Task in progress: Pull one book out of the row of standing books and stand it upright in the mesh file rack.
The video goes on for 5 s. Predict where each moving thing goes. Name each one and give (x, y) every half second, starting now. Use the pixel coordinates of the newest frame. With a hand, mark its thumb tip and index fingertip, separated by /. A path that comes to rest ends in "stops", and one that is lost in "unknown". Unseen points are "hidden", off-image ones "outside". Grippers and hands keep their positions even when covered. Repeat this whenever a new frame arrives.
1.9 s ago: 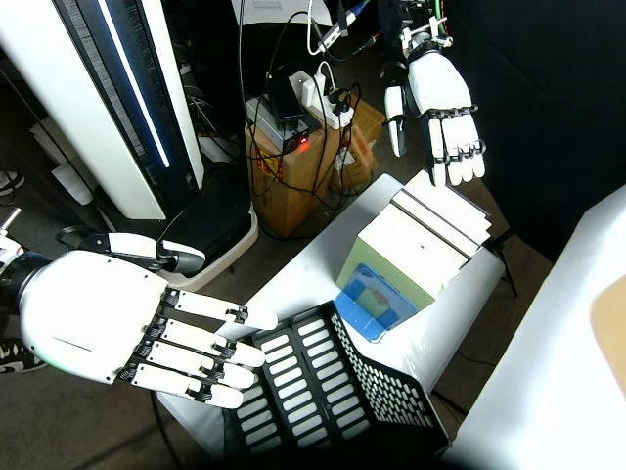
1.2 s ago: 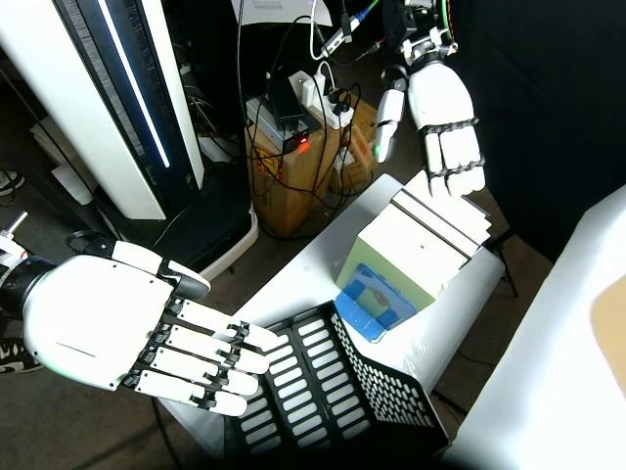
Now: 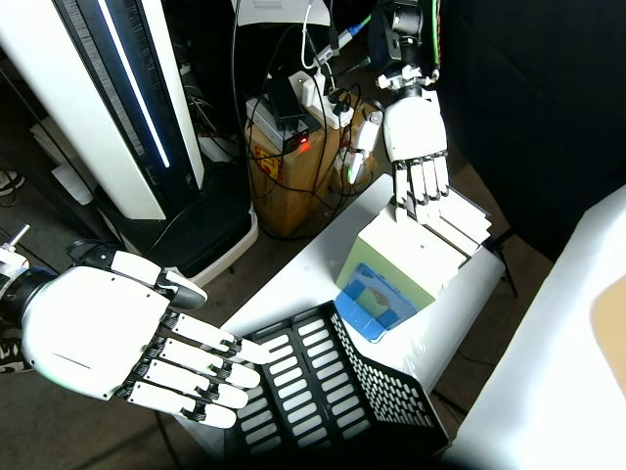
cream-covered book: (410, 248) (398, 237) (382, 225) (377, 222) stops
left robot hand: (204, 299)/(269, 356) (202, 299)/(265, 358) (202, 299)/(264, 359) (203, 297)/(265, 357) (211, 287)/(275, 335) (251, 260)/(315, 283) (291, 232)/(355, 230) (322, 207)/(388, 183) (319, 193)/(390, 158) (327, 192)/(395, 155) (340, 198)/(396, 167)
right robot hand: (351, 182)/(401, 220) (335, 167)/(385, 209) (312, 148)/(357, 194) (304, 140)/(346, 185) (317, 135)/(358, 179) (354, 141)/(399, 179) (391, 146)/(440, 179) (418, 148)/(469, 176) (432, 140)/(482, 167) (442, 134)/(494, 159) (443, 131)/(497, 156)

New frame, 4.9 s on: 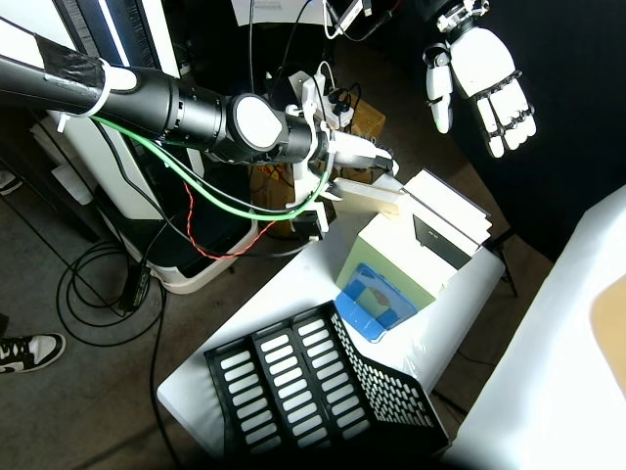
cream-covered book: (375, 220) (375, 220) (375, 220) (376, 221) (373, 223) (371, 226) (368, 228) (368, 223) (369, 212) (372, 204) (379, 199)
left robot hand: (339, 198)/(396, 166) (344, 201)/(396, 169) (345, 209)/(399, 186) (348, 211)/(400, 188) (341, 216)/(389, 192) (340, 221)/(385, 197) (338, 226)/(381, 201) (334, 219)/(377, 195) (331, 205)/(374, 182) (331, 198)/(377, 176) (335, 195)/(382, 171)
right robot hand: (443, 131)/(497, 156) (445, 131)/(499, 156) (442, 136)/(496, 161) (443, 141)/(497, 166) (443, 147)/(498, 175) (440, 154)/(494, 185) (437, 160)/(490, 194) (436, 163)/(487, 197) (435, 163)/(486, 199) stops

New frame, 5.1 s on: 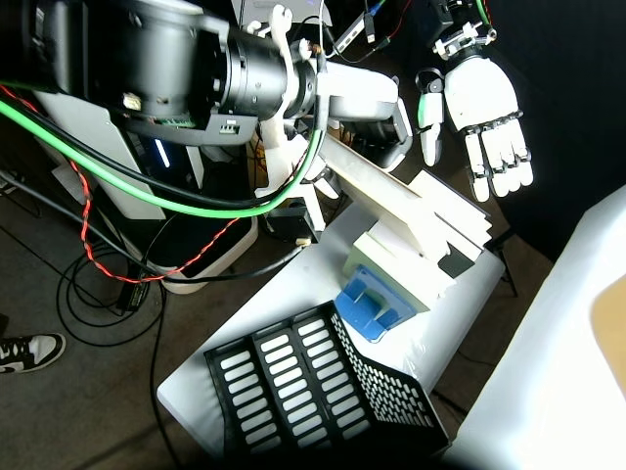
cream-covered book: (380, 198) (379, 191) (355, 224) (331, 257) (322, 292) (329, 326) (343, 373) (368, 390) (349, 408) (349, 409) (334, 407)
green-covered book: (390, 276) (390, 275) (393, 271) (395, 266) stops
left robot hand: (336, 195)/(383, 170) (335, 191)/(384, 165) (313, 217)/(368, 199) (292, 242)/(352, 232) (284, 273)/(347, 272) (298, 302)/(357, 310) (316, 347)/(371, 356) (347, 363)/(403, 382) (328, 398)/(379, 427) (328, 401)/(379, 433) (331, 394)/(460, 399)
right robot hand: (430, 164)/(482, 201) (428, 164)/(482, 202) (427, 167)/(480, 203) (426, 169)/(478, 205) (425, 169)/(475, 206) (422, 169)/(473, 205) (415, 168)/(466, 204) (411, 171)/(461, 207) (408, 174)/(458, 211) stops

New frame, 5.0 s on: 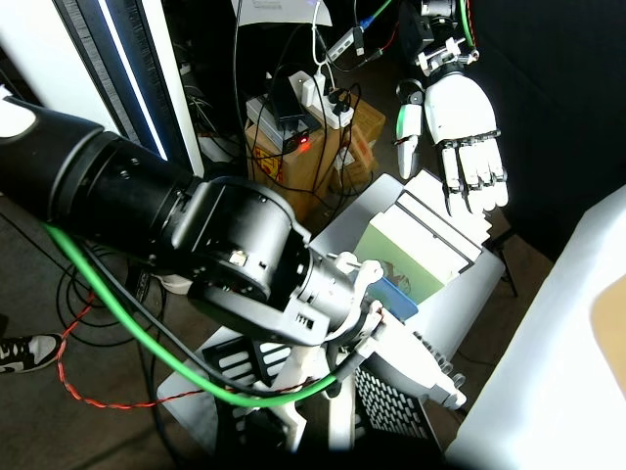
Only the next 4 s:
left robot hand: (331, 394)/(460, 399) (323, 377)/(452, 394) (328, 364)/(483, 370) (309, 318)/(467, 311) (333, 290)/(460, 292) (354, 267)/(445, 285) (334, 260)/(405, 295) (286, 262)/(353, 312) (239, 263)/(301, 329)
right robot hand: (405, 177)/(456, 214) (403, 178)/(455, 215) (404, 178)/(455, 215) (408, 173)/(458, 205) (416, 163)/(468, 193) (420, 156)/(474, 186) (417, 151)/(473, 179) (412, 144)/(470, 172) (406, 138)/(467, 164)

